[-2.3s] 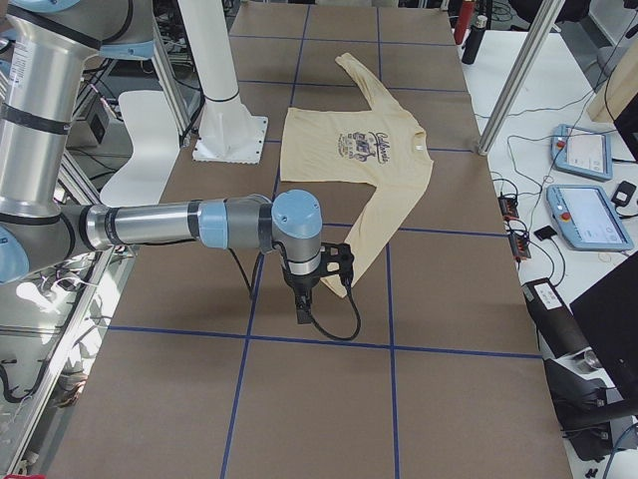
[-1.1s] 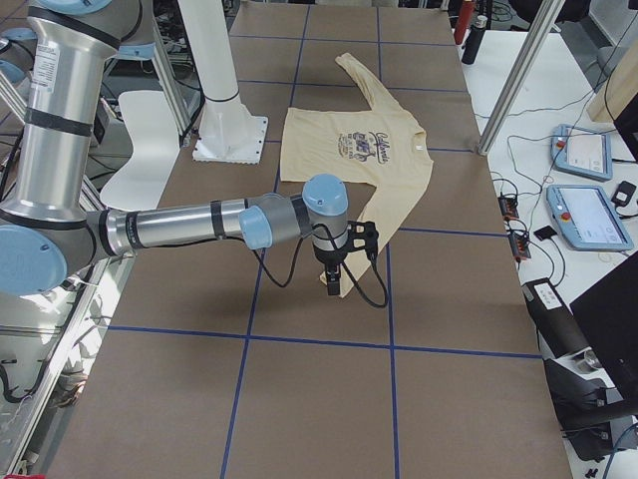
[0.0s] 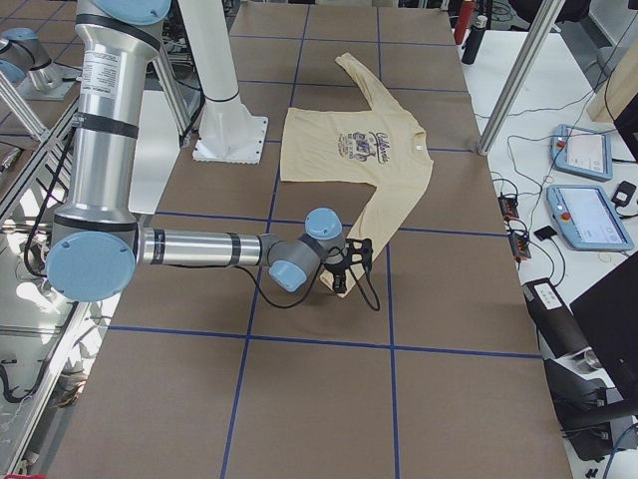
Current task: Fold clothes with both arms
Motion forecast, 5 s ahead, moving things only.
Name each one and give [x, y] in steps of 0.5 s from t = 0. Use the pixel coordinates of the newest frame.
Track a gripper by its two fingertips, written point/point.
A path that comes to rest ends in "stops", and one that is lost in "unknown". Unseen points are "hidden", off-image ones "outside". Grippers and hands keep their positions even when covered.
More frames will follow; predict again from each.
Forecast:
yellow long-sleeve shirt: [366, 156] [366, 156] [366, 156] [366, 156] [366, 156] [366, 156] [366, 154] [366, 152] [364, 148] [363, 143] [361, 139]
robot's right gripper: [344, 266]/[343, 290] [346, 279]/[345, 295] [346, 284]/[345, 298] [345, 285]/[345, 297] [345, 289]/[344, 293] [344, 285]/[344, 285] [354, 248]/[354, 248] [380, 177]/[380, 177] [390, 124]/[390, 124] [401, 83]/[401, 83] [397, 68]/[397, 68]

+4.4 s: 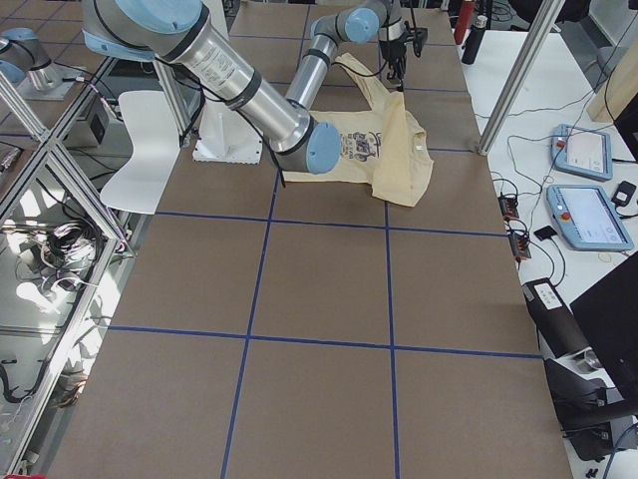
robot's left gripper: outside outside outside outside outside [375, 12]/[365, 20] [360, 29]/[351, 37] [350, 46]/[342, 54] [345, 54]/[339, 61] [342, 58]/[339, 62] [339, 59]/[339, 59]
robot's right gripper: [401, 89]/[401, 89] [399, 68]/[399, 68] [395, 66]/[395, 67] [401, 50]/[394, 60] [409, 51]/[400, 66] [402, 84]/[395, 100] [383, 132]/[381, 151] [367, 165]/[368, 186] [364, 170]/[365, 193] stops

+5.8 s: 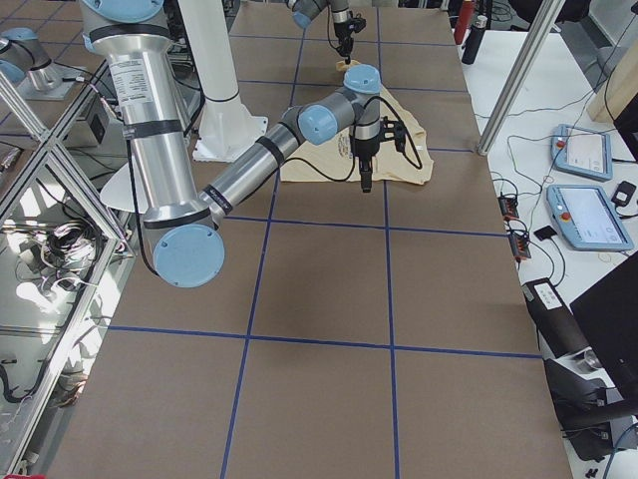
robot's left gripper: [347, 64]/[347, 64] [365, 72]/[365, 72] [377, 79]/[377, 79] [388, 102]/[388, 102] [378, 134]/[378, 135] [373, 139]/[376, 150] [371, 133]/[372, 147] [358, 111]/[356, 123] [338, 82]/[333, 91] [318, 85]/[314, 93] [301, 96]/[299, 105]
robot's right gripper: [365, 169]/[366, 192] [365, 169]/[366, 191] [365, 169]/[366, 191] [365, 169]/[366, 191] [366, 169]/[366, 192] [366, 169]/[367, 191] [366, 167]/[367, 189] [357, 154]/[354, 176] [329, 146]/[324, 166] [311, 144]/[304, 163] [308, 144]/[302, 162]

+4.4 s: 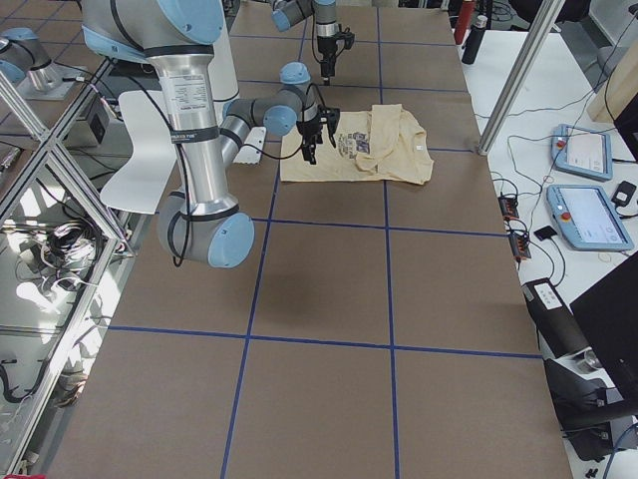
robot's left gripper: [322, 82]/[318, 91] [303, 95]/[300, 104] [297, 104]/[295, 110] [293, 107]/[292, 111] [292, 108]/[290, 112] stops
robot's right gripper: [312, 144]/[306, 163] [308, 144]/[302, 162] [308, 144]/[301, 163] [308, 144]/[301, 163] [308, 144]/[301, 163] [304, 147]/[298, 165] [297, 154]/[290, 171] [295, 165]/[291, 177] [292, 173]/[289, 182] [289, 175]/[286, 183] [287, 175]/[284, 182]

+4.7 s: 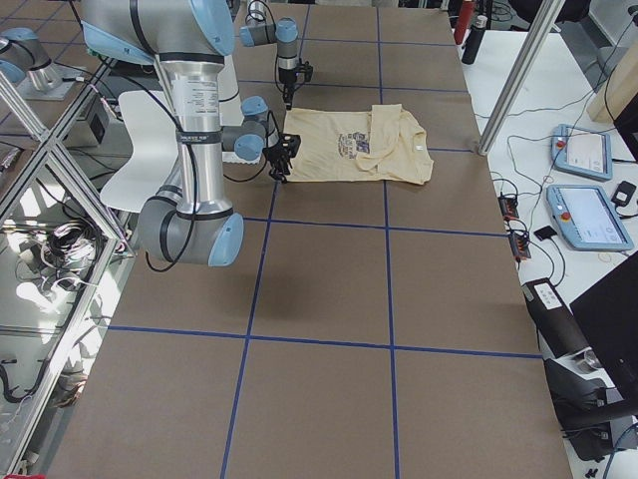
yellow long-sleeve shirt: [357, 146] [357, 145] [356, 145] [342, 143] [328, 141] [327, 141] [334, 142] [339, 142] [345, 143] stops
robot's left gripper: [289, 110]/[289, 110] [289, 110]/[289, 110] [289, 110]/[289, 110] [281, 98]/[281, 98] [260, 63]/[260, 63] [279, 76]/[279, 76] [330, 68]/[330, 68] [348, 71]/[348, 71] [363, 92]/[363, 92] [366, 94]/[365, 99] [360, 84]/[355, 95]
robot's right gripper: [288, 175]/[285, 183] [286, 175]/[284, 182] [286, 174]/[286, 174] [282, 160]/[282, 160] [253, 133]/[252, 134] [279, 138]/[279, 139] [331, 135]/[331, 136] [356, 133]/[356, 133] [376, 155]/[376, 155] [382, 160]/[380, 163] [386, 150]/[381, 168]

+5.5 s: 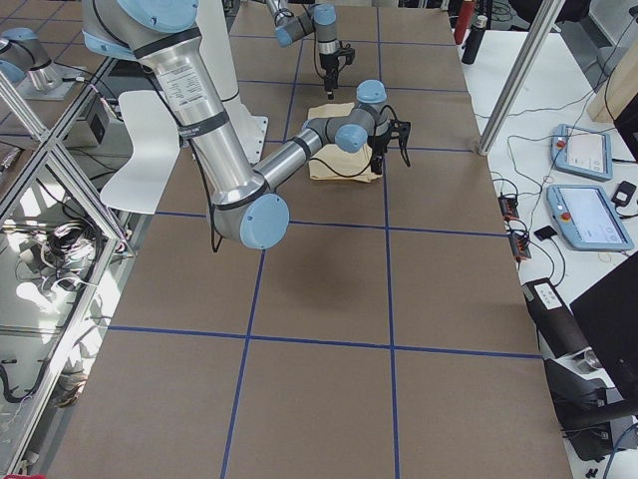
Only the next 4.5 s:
yellow long-sleeve shirt: [345, 143] [345, 143] [345, 142] [346, 141] [348, 139] [366, 127] [384, 116] stops
robot's left gripper: [329, 93]/[325, 103] [315, 103]/[311, 112] [311, 110]/[309, 115] [310, 112]/[310, 112] [331, 103]/[331, 103] [389, 92]/[389, 93] [423, 92]/[422, 92] [419, 79]/[414, 89] [411, 71]/[403, 84] [410, 71]/[402, 83]
robot's right gripper: [384, 154]/[379, 174] [384, 154]/[379, 174] [384, 154]/[379, 174] [384, 154]/[378, 174] [383, 153]/[379, 173] [383, 153]/[378, 173] [383, 153]/[378, 173] [381, 139]/[375, 158] [372, 124]/[365, 141] [361, 128]/[356, 139]

